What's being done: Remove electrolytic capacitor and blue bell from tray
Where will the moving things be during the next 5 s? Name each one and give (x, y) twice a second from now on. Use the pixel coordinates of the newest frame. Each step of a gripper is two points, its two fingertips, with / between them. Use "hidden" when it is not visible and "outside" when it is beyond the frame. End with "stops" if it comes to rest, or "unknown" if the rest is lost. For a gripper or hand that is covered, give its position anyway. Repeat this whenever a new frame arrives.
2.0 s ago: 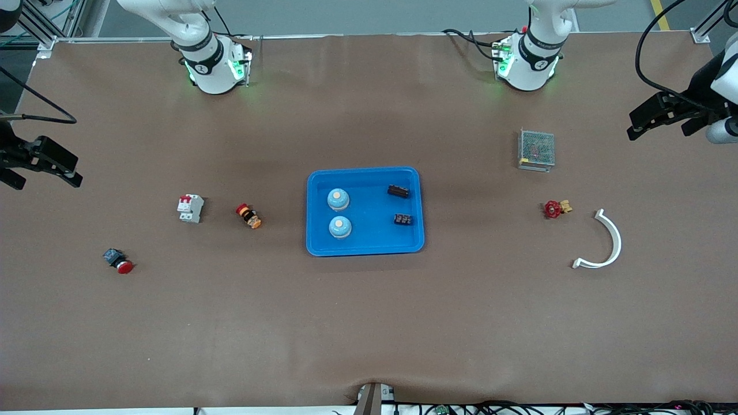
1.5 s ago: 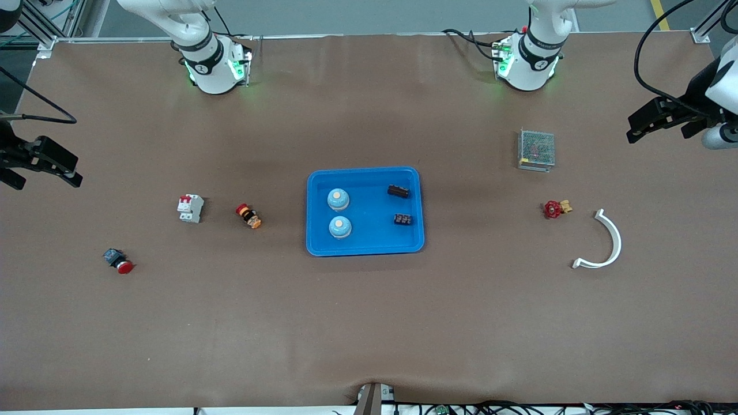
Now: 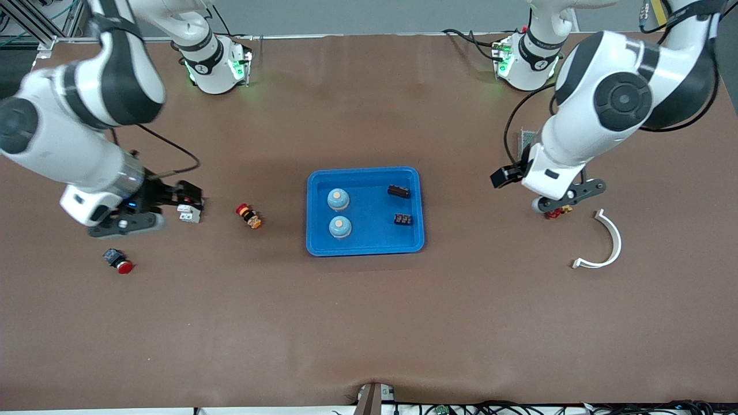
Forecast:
robot's left gripper: (501, 183)/(538, 170) (466, 189)/(496, 171) (435, 199)/(456, 177) (415, 199)/(426, 180) (405, 200)/(411, 180) (400, 199)/(404, 180) (399, 193)/(401, 180) (399, 193)/(401, 185) (402, 204)/(405, 195) (444, 207)/(449, 198) (486, 217)/(491, 208)
robot's right gripper: (161, 213)/(199, 206) (234, 224)/(269, 218) (273, 229)/(306, 225) (299, 232)/(331, 230) (310, 233)/(341, 231) (317, 231)/(347, 228) (320, 231)/(350, 228) (323, 231)/(352, 228) (325, 230)/(353, 227) (330, 231)/(350, 229) (318, 231)/(340, 229)

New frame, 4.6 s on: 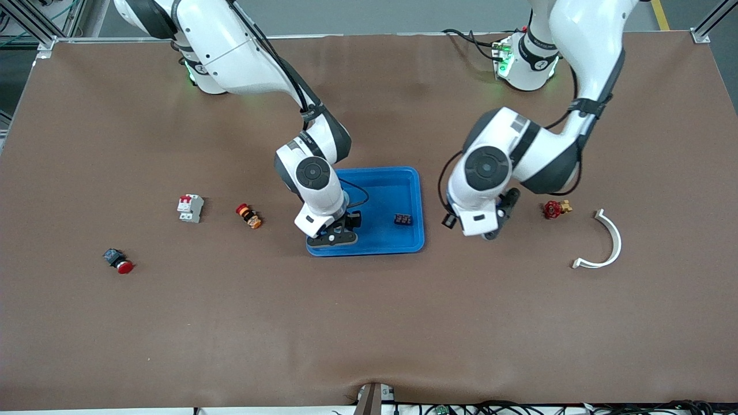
light blue bell: hidden hidden (225, 260) (151, 271) (136, 267) (143, 257) (143, 248) (147, 245) (151, 242) stops
robot's left gripper: (454, 210)/(459, 201) (494, 217)/(500, 208) (525, 201)/(532, 193) (526, 191)/(531, 183) (525, 192)/(529, 184) (526, 195)/(531, 184) (526, 217)/(538, 189) (502, 232)/(514, 202) (463, 234)/(476, 204) (421, 225)/(433, 196) (402, 227)/(408, 199)
robot's right gripper: (330, 232)/(350, 230) (308, 234)/(330, 231) (211, 265)/(233, 252) (139, 282)/(158, 263) (127, 276)/(142, 257) (135, 266)/(150, 248) (136, 257)/(150, 239) (142, 251)/(156, 234) (146, 250)/(160, 233) stops

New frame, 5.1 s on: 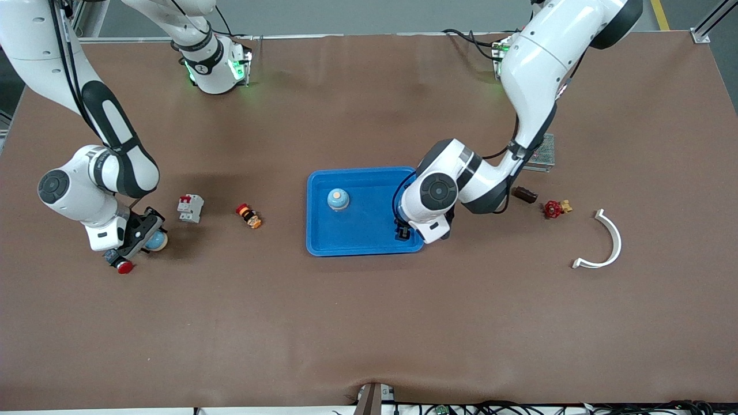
black capacitor with light markings: (404, 219) hidden hidden hidden hidden hidden hidden hidden hidden hidden (566, 236)
robot's left gripper: (402, 227)/(406, 200) (405, 226)/(408, 203) (405, 221)/(406, 210) (407, 230)/(410, 220) (419, 241)/(424, 231) (468, 248)/(476, 240) (521, 252)/(530, 244) (548, 242)/(558, 235) (556, 232)/(565, 226) (570, 234)/(579, 228) (570, 232)/(579, 226)
robot's right gripper: (147, 250)/(163, 232) (141, 259)/(162, 233) (141, 255)/(168, 228) (178, 232)/(213, 213) (242, 205)/(279, 198) (284, 194)/(320, 192) (312, 192)/(345, 191) (324, 192)/(356, 190) (326, 200)/(356, 198) stops

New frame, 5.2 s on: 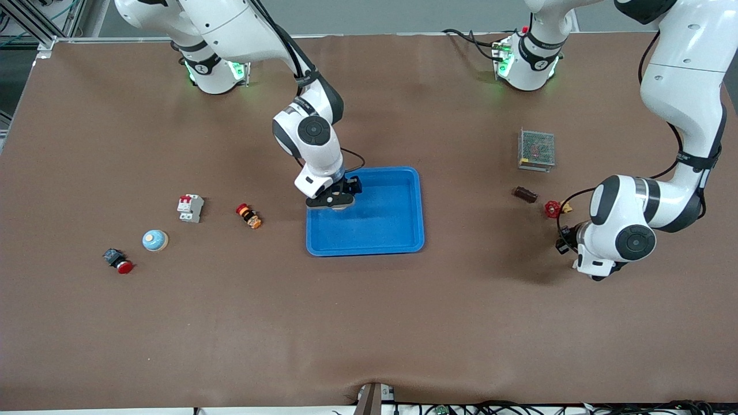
light blue bell: (338, 199) (338, 199) (338, 199) (337, 201) (337, 204) hidden (240, 232) (226, 237) (213, 241) stops
robot's left gripper: (568, 232)/(576, 226) (566, 246)/(588, 231) (567, 273)/(595, 254) (577, 286)/(608, 267) (604, 278)/(639, 259) (626, 244)/(672, 235) (650, 170)/(703, 165) (644, 135)/(699, 131) (640, 131)/(694, 127) (630, 129)/(684, 127) (628, 129)/(681, 127)
robot's right gripper: (324, 200)/(352, 197) (323, 199)/(352, 197) (325, 199)/(353, 196) (330, 201)/(350, 200) (327, 204)/(347, 203) (297, 211)/(319, 205) (221, 238)/(242, 223) (178, 250)/(197, 232) (195, 250)/(211, 233) (194, 253)/(210, 237) (196, 246)/(212, 231)

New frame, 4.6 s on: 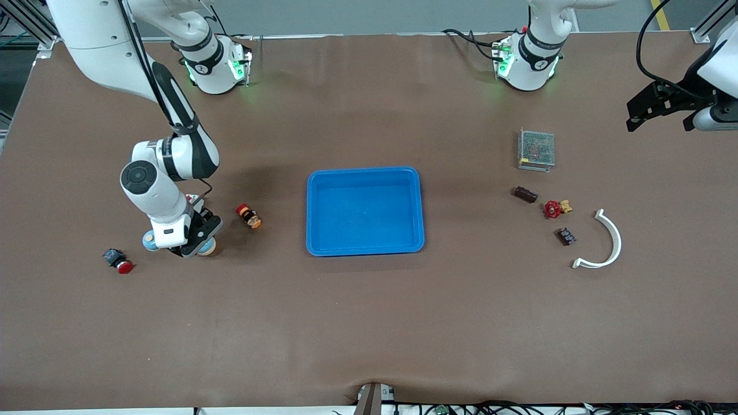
robot's left gripper: (629, 129)/(682, 127) (628, 129)/(681, 127) (628, 129)/(681, 127) (627, 129)/(680, 128) (626, 129)/(679, 128) (628, 128)/(681, 129) (625, 127)/(678, 129) (620, 126)/(673, 127) (620, 120)/(673, 120) stops
robot's right gripper: (194, 252)/(209, 236) (199, 245)/(214, 229) (202, 244)/(218, 229) (200, 247)/(222, 225) (168, 228)/(198, 205) (136, 183)/(177, 171) (90, 160)/(133, 155) (69, 165)/(114, 162) (36, 177)/(82, 177) stops

